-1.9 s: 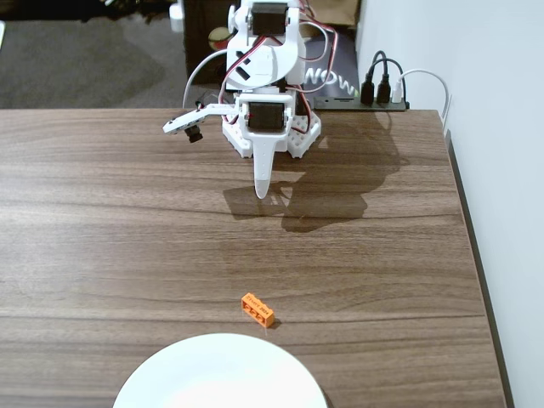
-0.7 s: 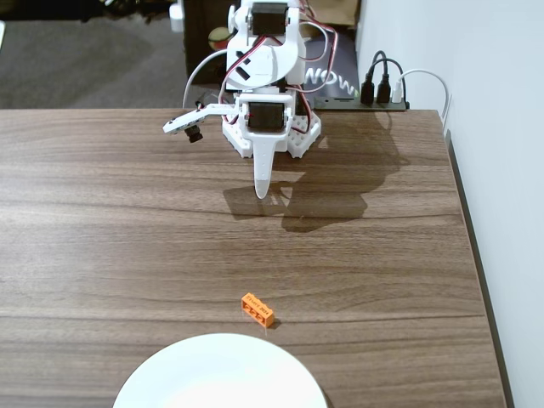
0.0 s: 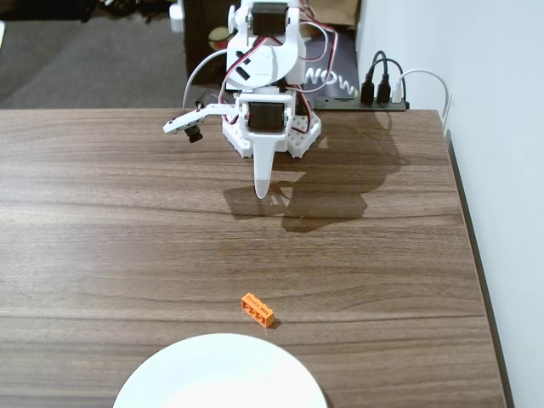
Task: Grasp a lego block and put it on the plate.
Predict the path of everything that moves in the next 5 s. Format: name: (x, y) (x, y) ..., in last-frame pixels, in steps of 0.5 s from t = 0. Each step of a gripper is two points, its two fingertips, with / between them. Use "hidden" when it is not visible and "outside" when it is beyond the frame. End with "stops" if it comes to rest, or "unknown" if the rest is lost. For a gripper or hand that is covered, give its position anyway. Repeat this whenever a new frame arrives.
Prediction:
gripper: (262, 196)/(262, 196) (262, 196)/(262, 196) (262, 198)/(262, 198) (248, 197)/(248, 197) (232, 201)/(232, 201) (224, 212)/(225, 212) (215, 213)/(246, 218) (197, 210)/(264, 205) (190, 238)/(269, 215) (199, 269)/(280, 245) (217, 300)/(294, 271)

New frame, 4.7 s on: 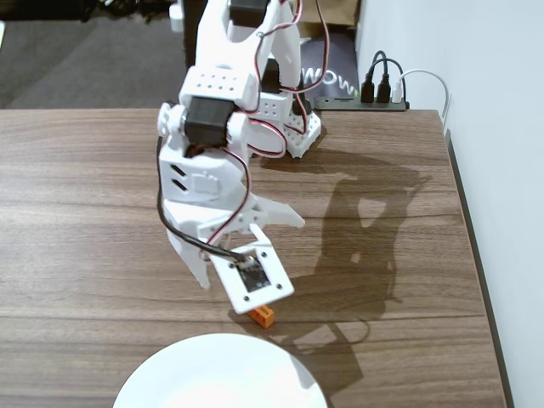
orange lego block: (258, 310) (258, 310) (258, 310) (258, 310) (258, 310) (262, 312) (260, 312) (255, 315) (245, 315) (230, 325) (216, 337)
gripper: (207, 282)/(286, 254) (223, 299)/(299, 270) (236, 313)/(309, 282) (240, 321)/(312, 291) (241, 325)/(298, 302) (248, 324)/(278, 312) (245, 323)/(268, 315) (245, 321)/(253, 319) (243, 322)/(250, 319) (230, 323)/(239, 322) (212, 326)/(222, 326)

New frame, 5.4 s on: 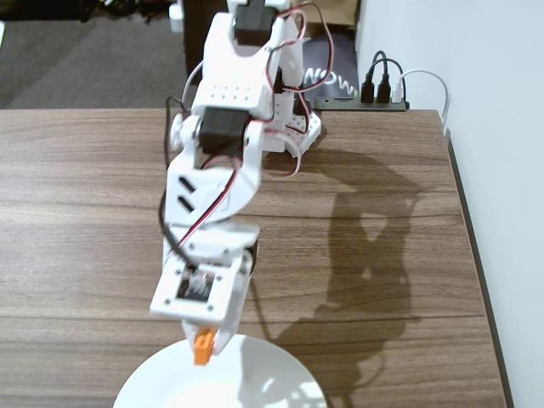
orange lego block: (204, 346) (208, 361) (213, 376) (241, 393) (263, 403) stops
gripper: (204, 352)/(213, 353) (203, 374)/(212, 376) (209, 386)/(217, 389) (216, 392)/(226, 395) (217, 393)/(240, 399) (219, 361)/(221, 362) (227, 326)/(228, 326) (251, 285)/(252, 285) (267, 246)/(267, 247) (274, 223)/(274, 223) (268, 215)/(268, 215)

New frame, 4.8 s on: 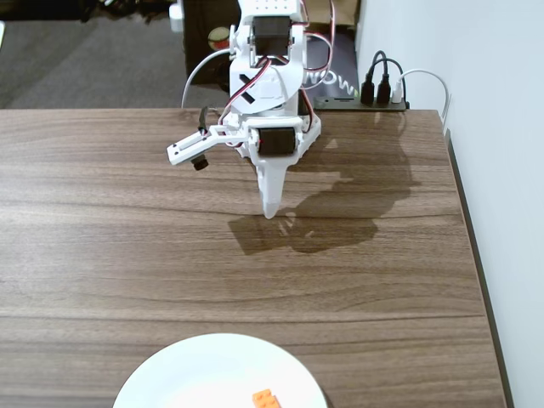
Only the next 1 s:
gripper: (270, 218)/(270, 218) (265, 209)/(265, 209) (263, 197)/(263, 197)

